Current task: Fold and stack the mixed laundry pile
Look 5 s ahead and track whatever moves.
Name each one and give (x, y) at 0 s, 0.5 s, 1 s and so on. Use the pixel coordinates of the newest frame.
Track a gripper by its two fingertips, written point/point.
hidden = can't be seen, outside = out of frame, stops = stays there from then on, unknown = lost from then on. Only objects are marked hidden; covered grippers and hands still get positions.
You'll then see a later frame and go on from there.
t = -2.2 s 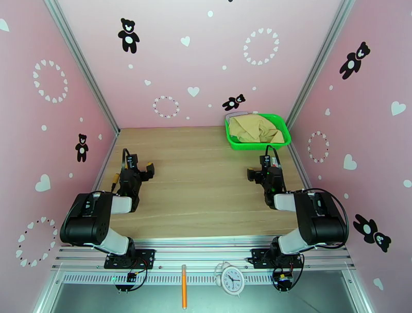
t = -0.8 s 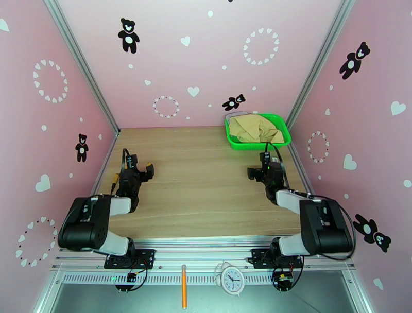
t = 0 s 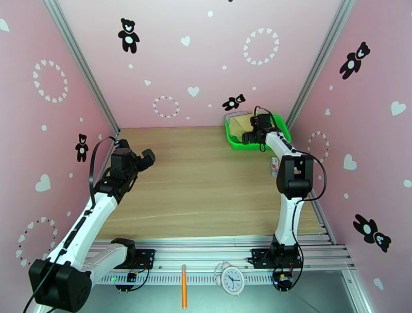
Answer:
right gripper: (245, 135)/(264, 133) (245, 133)/(262, 131) (245, 130)/(262, 129) (249, 127)/(262, 127) (251, 127)/(262, 127) (248, 130)/(265, 129) (248, 133)/(265, 131) (252, 131)/(261, 130) stops

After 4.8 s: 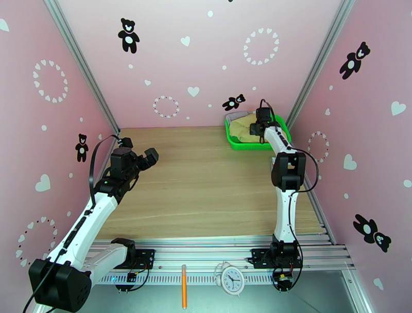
yellow garment: (256, 129) (256, 129) (256, 129) (249, 136) (241, 142) (234, 149) (237, 144) (234, 147) (241, 153) (219, 163) (173, 140)
left gripper: (127, 150)/(151, 153) (127, 150)/(151, 153) (127, 150)/(151, 153) (149, 159)/(173, 167) (171, 167)/(194, 181) (192, 176)/(216, 194) (205, 172)/(229, 188) (214, 162)/(239, 173) (221, 167)/(225, 169) (192, 143)/(196, 144) (157, 129)/(160, 130)
right gripper: (254, 129)/(258, 129) (252, 129)/(259, 129) (254, 129)/(258, 129) (250, 124)/(254, 123) (246, 118)/(250, 118) (242, 113)/(246, 113) (244, 116)/(248, 115) (243, 118)/(247, 117) (250, 123)/(254, 122) (244, 130)/(248, 129) (211, 116)/(214, 114)

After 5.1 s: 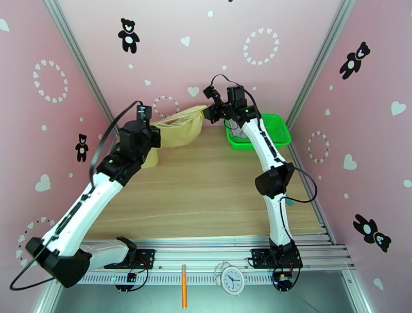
yellow garment: (163, 134) (174, 162) (194, 173) (200, 176) (200, 177) (200, 177) (199, 177) (198, 179) (196, 181) (196, 178) (196, 177)
left gripper: (149, 126)/(153, 128) (187, 178)/(189, 180) (215, 189)/(220, 198) (200, 190)/(207, 202) (161, 190)/(171, 198) (154, 194)/(163, 200) (155, 199)/(161, 203) (155, 202)/(159, 205) (154, 204)/(157, 205) (155, 194)/(158, 196) (155, 194)/(158, 196)
right gripper: (203, 112)/(205, 110) (212, 154)/(214, 151) (229, 156)/(236, 151) (231, 170)/(241, 162) (229, 195)/(236, 184) (230, 203)/(235, 194) (232, 207)/(235, 201) (229, 209)/(231, 205) (219, 207)/(221, 204) (212, 209)/(215, 204) (214, 210)/(217, 206)

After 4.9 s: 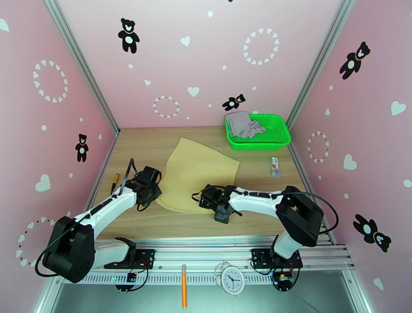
yellow garment: (196, 178) (196, 175) (195, 176) (196, 170) (199, 168) stops
left gripper: (155, 194)/(158, 196) (154, 193)/(158, 194) (151, 189)/(154, 191) (163, 161)/(166, 162) (175, 148)/(178, 149) (178, 145)/(184, 146) (176, 149)/(186, 150) (176, 157)/(186, 159) (173, 163)/(183, 166) (168, 157)/(179, 159) (165, 165)/(177, 167)
right gripper: (214, 211)/(217, 206) (213, 207)/(216, 204) (214, 204)/(217, 200) (224, 182)/(227, 180) (225, 169)/(227, 166) (225, 165)/(229, 161) (226, 165)/(230, 158) (229, 167)/(232, 159) (229, 168)/(232, 160) (234, 169)/(241, 161) (229, 180)/(240, 186)

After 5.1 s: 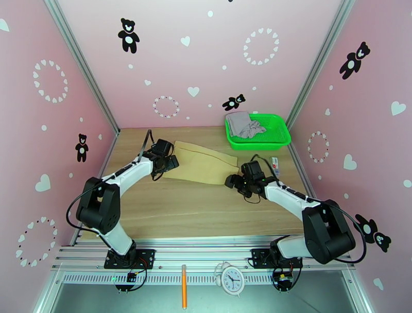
yellow garment: (200, 165) (200, 165) (199, 163) (197, 162) (196, 162) (191, 163) (186, 163) (186, 166) (197, 174) (206, 181) (210, 183)
left gripper: (164, 167)/(176, 169) (166, 173)/(178, 173) (165, 175)/(176, 176) (169, 173)/(181, 174) (175, 163)/(187, 164) (173, 162)/(185, 162) (170, 161)/(182, 160) (164, 165)/(176, 163) (178, 170)/(190, 169) (194, 171)/(207, 170) (198, 175)/(210, 174)
right gripper: (227, 183)/(239, 193) (226, 177)/(236, 190) (225, 173)/(232, 186) (227, 176)/(230, 182) (224, 174)/(226, 177) (211, 167)/(213, 167) (197, 159)/(199, 158) (202, 163)/(204, 161) (224, 177)/(227, 175) (236, 189)/(241, 188) (240, 189)/(250, 191)

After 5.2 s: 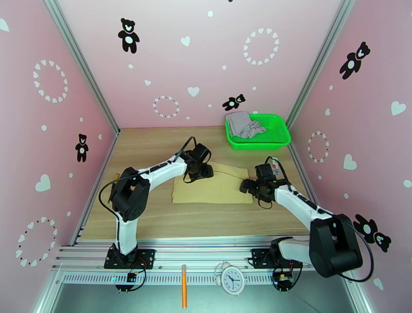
yellow garment: (212, 184) (212, 184) (210, 182) (206, 181) (208, 180) (209, 180) (204, 181) (202, 181) stops
left gripper: (199, 176)/(211, 176) (199, 182)/(211, 181) (198, 181)/(210, 180) (196, 178)/(208, 177) (186, 174)/(198, 173) (180, 177)/(193, 176) (180, 180)/(193, 179) (181, 180)/(194, 179) (180, 180)/(193, 179) stops
right gripper: (242, 189)/(254, 193) (239, 185)/(250, 189) (240, 183)/(246, 185) (232, 175)/(236, 175) (230, 167)/(234, 167) (227, 164)/(230, 163) (213, 165)/(216, 164) (200, 169)/(203, 169) (196, 175)/(200, 175) (196, 182)/(200, 181) (196, 188)/(200, 187)

